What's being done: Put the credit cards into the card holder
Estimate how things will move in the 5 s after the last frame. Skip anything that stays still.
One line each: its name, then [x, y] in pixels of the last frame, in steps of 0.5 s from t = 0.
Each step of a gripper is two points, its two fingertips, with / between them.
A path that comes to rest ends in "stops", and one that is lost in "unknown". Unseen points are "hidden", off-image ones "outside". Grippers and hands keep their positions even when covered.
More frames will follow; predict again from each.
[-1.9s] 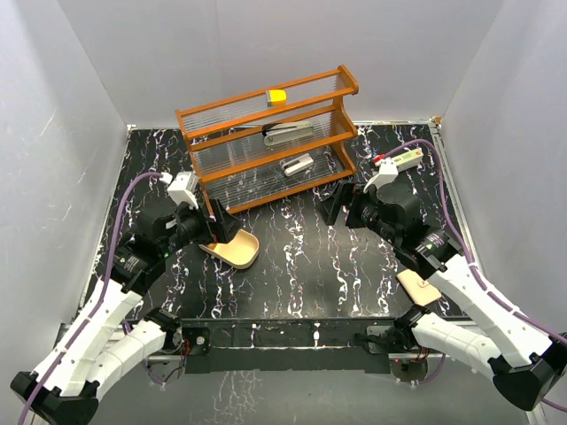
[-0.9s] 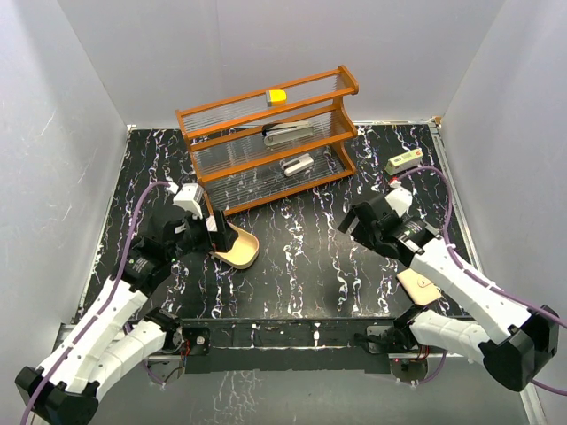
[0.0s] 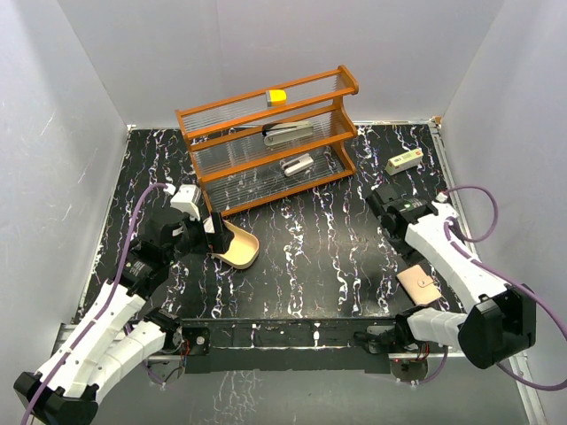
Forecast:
tan card holder: [418, 286] [418, 286] [418, 286] [418, 286] [418, 286] [406, 270] [378, 261] [348, 256] stops
robot's right gripper: [397, 235]/[414, 259] [423, 255]/[432, 280] [424, 246]/[430, 273] [421, 229]/[431, 257] [418, 258]/[426, 285] [391, 239]/[404, 261] [353, 236]/[370, 251] [327, 237]/[343, 242] [343, 249]/[357, 251] [347, 256]/[351, 257] [343, 253]/[352, 254]

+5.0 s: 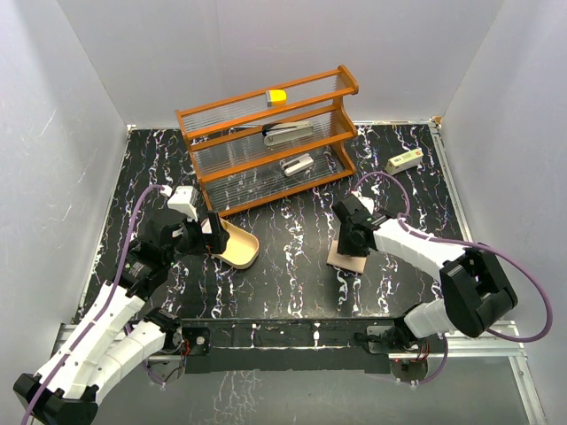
tan card holder: [347, 256] [347, 256] [342, 256] [324, 254] [315, 259] [308, 254] [303, 249] [300, 252] [295, 266] [294, 271] [293, 277]
robot's left gripper: [196, 232]/[228, 233] [196, 232]/[228, 233] [215, 239]/[242, 241] [232, 237]/[254, 238] [247, 243]/[264, 247] [272, 240]/[286, 253] [284, 235]/[296, 249] [289, 243]/[290, 244] [281, 266]/[282, 267] [281, 264]/[282, 265] [281, 272]/[282, 273]
robot's right gripper: [343, 252]/[352, 254] [346, 253]/[351, 254] [342, 249]/[346, 250] [322, 241]/[325, 243] [316, 242]/[319, 244] [313, 237]/[315, 240] [308, 232]/[309, 235] [306, 232]/[315, 237] [306, 237]/[318, 222] [306, 268]/[306, 240] [299, 264]/[298, 242]

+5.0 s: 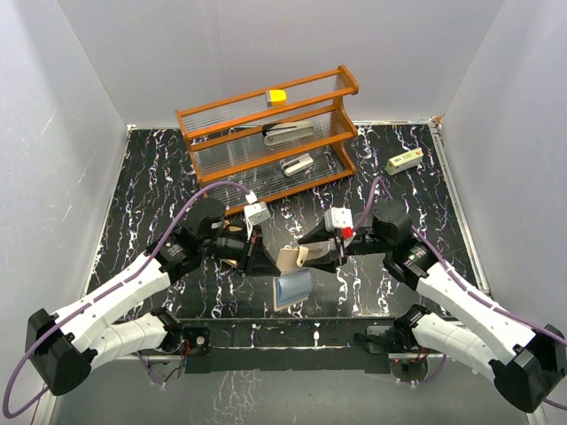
tan card holder: [293, 277] [292, 270] [290, 253] [289, 235] [289, 242] [293, 250] [301, 261] [303, 268] [303, 273] stops
robot's left gripper: [281, 272]/[282, 273] [274, 260]/[280, 268] [248, 238]/[266, 248] [258, 248]/[270, 254] [268, 248]/[269, 250] [271, 255]/[272, 255] [282, 262]/[283, 262] [286, 269]/[288, 269] [284, 273]/[288, 272] [287, 270]/[291, 269] [289, 268]/[291, 267]
robot's right gripper: [299, 263]/[298, 242] [302, 252]/[303, 249] [306, 236]/[307, 234] [313, 220]/[313, 219] [312, 223]/[312, 223] [316, 235]/[317, 236] [332, 246]/[345, 248] [310, 262]/[323, 264] [300, 268]/[308, 269] [304, 278]/[311, 279] [305, 277]/[311, 279]

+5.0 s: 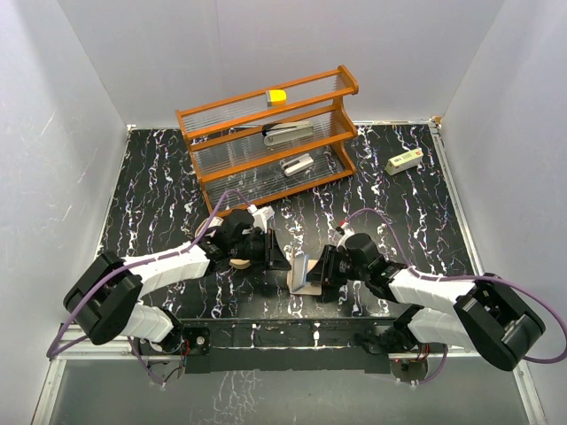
robot's right gripper: [304, 277]/[311, 279] [297, 275]/[304, 277] [289, 269]/[294, 270] [289, 270]/[290, 271] [306, 268]/[308, 268] [300, 269]/[306, 270] [310, 267]/[315, 268] [312, 275]/[315, 276] stops

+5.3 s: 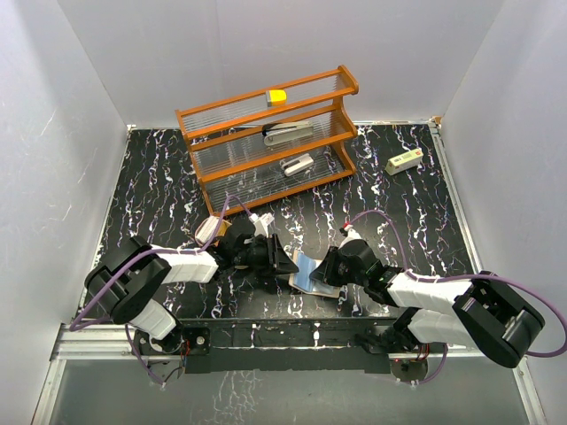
tan card holder: [315, 274] [315, 275] [308, 277] [305, 277] [303, 277] [302, 277] [301, 277] [302, 275] [303, 271] [297, 273] [298, 273]
robot's left gripper: [295, 271]/[299, 269] [295, 273]/[297, 272] [292, 275]/[293, 274] [285, 276]/[287, 276] [284, 277]/[287, 276] [284, 276]/[288, 276] [283, 276]/[285, 275] [283, 275]/[285, 275] [285, 270]/[289, 269] [258, 255]/[273, 251] [208, 238]/[229, 235]
robot's right gripper: [310, 275]/[313, 275] [310, 275]/[313, 275] [303, 275]/[310, 276] [290, 266]/[304, 271] [286, 267]/[299, 273] [291, 270]/[299, 273] [303, 267]/[313, 269] [304, 255]/[314, 257] [300, 261]/[313, 263] [285, 266]/[303, 267] [286, 272]/[305, 272]

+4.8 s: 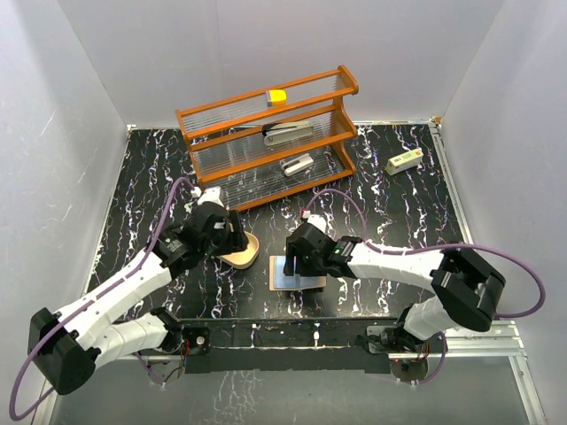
robot's left gripper: [226, 242]/[246, 239] [198, 234]/[222, 234] [191, 231]/[218, 236] [190, 232]/[218, 238] [189, 233]/[214, 237] [187, 230]/[210, 234] [190, 230]/[208, 233] [189, 229]/[209, 231] [187, 232]/[212, 235] [186, 228]/[205, 231] [186, 226]/[210, 228]

